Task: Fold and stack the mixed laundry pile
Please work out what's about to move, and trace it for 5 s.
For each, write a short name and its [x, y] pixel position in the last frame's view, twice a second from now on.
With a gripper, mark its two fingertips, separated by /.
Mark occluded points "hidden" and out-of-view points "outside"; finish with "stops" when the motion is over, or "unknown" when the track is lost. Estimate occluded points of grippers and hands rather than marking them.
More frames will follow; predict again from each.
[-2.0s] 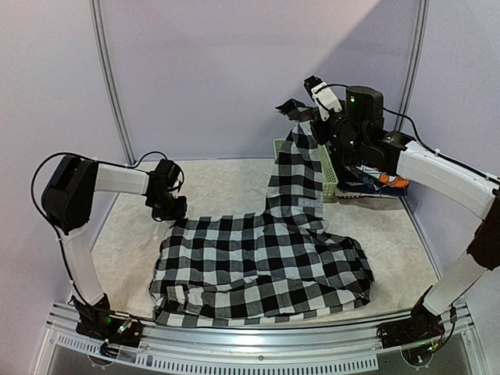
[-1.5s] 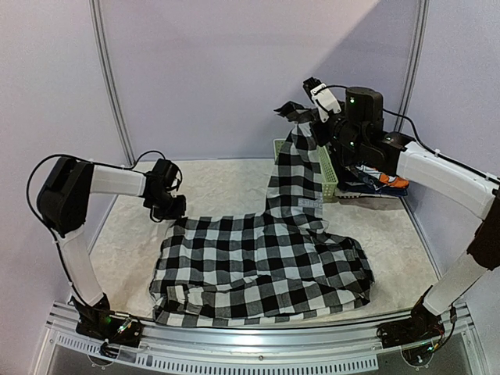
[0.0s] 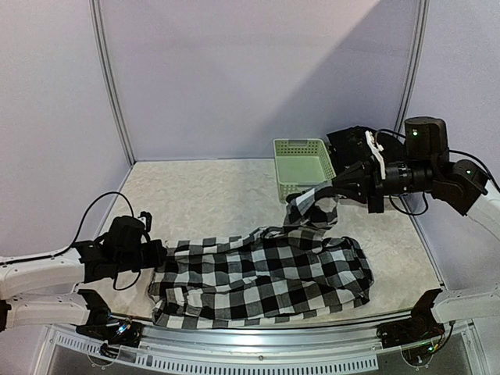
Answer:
black and white checkered shirt: [267, 273] [266, 276] [264, 279] [262, 281] stops
robot's left gripper: [166, 252]/[166, 252] [154, 256]/[166, 253] [220, 225]/[228, 226] [260, 253]/[264, 255] [264, 266]/[268, 268] [216, 236]/[232, 244] [205, 245]/[224, 263] [223, 265]/[236, 282] [253, 260]/[253, 260] [240, 244]/[240, 244] [237, 246]/[237, 246]
robot's right gripper: [326, 187]/[326, 186] [334, 227]/[334, 225] [355, 230]/[354, 227] [324, 218]/[324, 218] [295, 193]/[295, 192] [263, 209]/[262, 208] [258, 221]/[260, 218] [278, 209]/[286, 206] [295, 228]/[301, 227] [313, 244]/[323, 243] [319, 247]/[330, 247]

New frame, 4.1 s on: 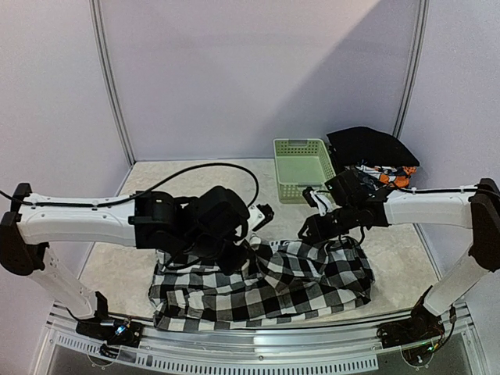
robot's left gripper: [249, 252]/[249, 252] [239, 243]/[239, 243] [237, 248]/[237, 248] [234, 250]/[234, 250] [238, 245]/[238, 245] [243, 244]/[243, 244] [233, 246]/[233, 246] [212, 243]/[212, 243] [213, 248]/[213, 248] [195, 247]/[209, 242] [154, 210]/[184, 216]
robot's right gripper: [299, 235]/[308, 234] [315, 247]/[326, 246] [320, 250]/[331, 250] [328, 247]/[328, 247] [348, 239]/[348, 239] [345, 243]/[361, 242] [326, 213]/[341, 212] [314, 230]/[327, 229] [321, 248]/[334, 247] [335, 234]/[349, 232] [332, 206]/[346, 206]

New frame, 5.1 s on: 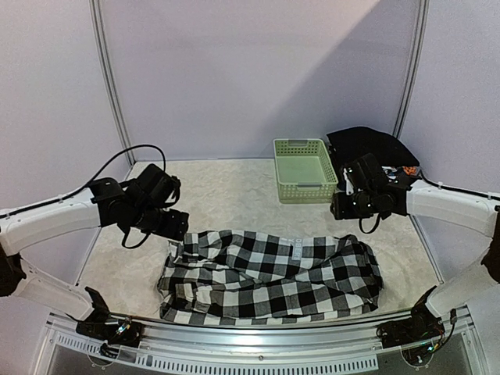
robot's left gripper: [162, 222]/[187, 228] [177, 244]/[195, 249] [184, 254]/[199, 258] [181, 256]/[199, 259] [194, 258]/[199, 259] [212, 241]/[212, 241] [195, 228]/[195, 228] [188, 258]/[188, 258] [196, 263]/[196, 263] [192, 263]/[192, 263] [162, 242]/[179, 245]
robot's right gripper: [332, 208]/[346, 208] [330, 220]/[344, 219] [329, 221]/[343, 220] [328, 223]/[342, 222] [327, 225]/[341, 224] [328, 224]/[343, 223] [330, 223]/[345, 221] [316, 225]/[329, 223] [312, 242]/[326, 240] [331, 254]/[344, 252] [334, 248]/[348, 245]

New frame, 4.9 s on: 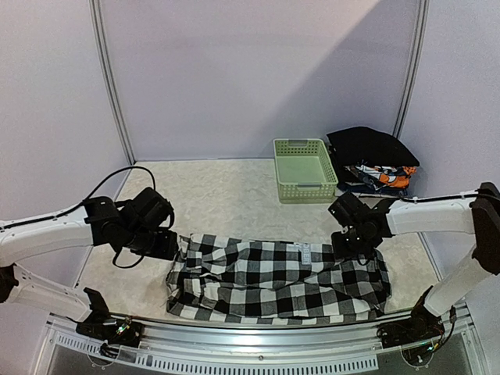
black and white checkered shirt: [277, 281] [277, 281] [272, 278] [241, 274] [211, 271] [199, 267] [200, 263] [200, 258] [200, 256] [201, 256] [221, 248]
robot's left gripper: [160, 248]/[178, 250] [221, 241]/[232, 246] [234, 251]/[242, 255] [208, 252]/[217, 255] [172, 270]/[182, 272] [178, 277]/[187, 279] [197, 267]/[206, 268] [210, 246]/[223, 255] [242, 247]/[254, 260] [249, 251]/[249, 251] [248, 227]/[248, 227]
robot's right gripper: [334, 250]/[349, 248] [313, 256]/[328, 253] [299, 281]/[314, 277] [268, 260]/[283, 257] [224, 244]/[236, 243] [215, 224]/[224, 225] [228, 196]/[237, 200] [231, 189]/[245, 188] [297, 181]/[318, 178] [311, 186]/[333, 182] [312, 188]/[334, 184]

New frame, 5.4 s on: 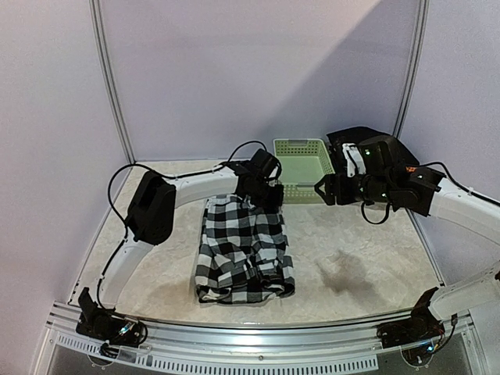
robot's left gripper: [278, 203]/[280, 203] [253, 193]/[278, 194] [208, 233]/[232, 243] [210, 258]/[226, 266] [218, 274]/[232, 281] [228, 277]/[230, 278] [224, 268]/[225, 268] [213, 275]/[215, 276] [190, 269]/[215, 280] [190, 281]/[209, 289] [195, 283]/[213, 289]
robot's right gripper: [315, 188]/[338, 184] [312, 206]/[336, 204] [296, 244]/[317, 244] [283, 265]/[302, 265] [280, 265]/[299, 265] [279, 264]/[298, 265] [279, 264]/[297, 265] [278, 264]/[296, 264] [277, 273]/[293, 273] [282, 280]/[292, 280] [282, 281]/[290, 281]

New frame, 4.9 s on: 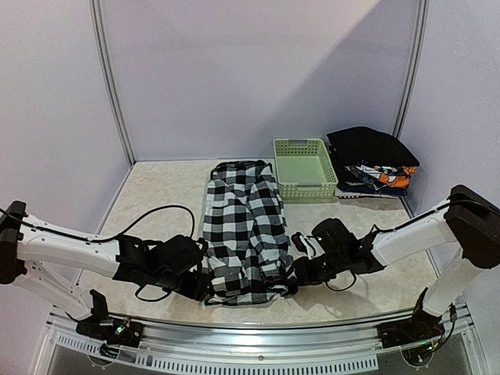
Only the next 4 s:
black and white checkered shirt: [248, 238] [248, 238] [248, 241] [248, 244] [245, 231] [244, 215] [244, 211] stops
robot's left gripper: [193, 282]/[212, 289] [206, 291]/[215, 294] [211, 298]/[211, 298] [208, 290]/[208, 290] [203, 262]/[203, 262] [200, 219]/[200, 219] [202, 199]/[202, 199] [203, 200]/[203, 200] [190, 198]/[209, 199]
robot's right gripper: [283, 281]/[291, 281] [284, 282]/[288, 282] [285, 287]/[286, 287] [294, 286]/[294, 286] [282, 252]/[283, 251] [278, 215]/[279, 215] [279, 199]/[280, 199] [274, 194]/[274, 194] [264, 188]/[276, 189]

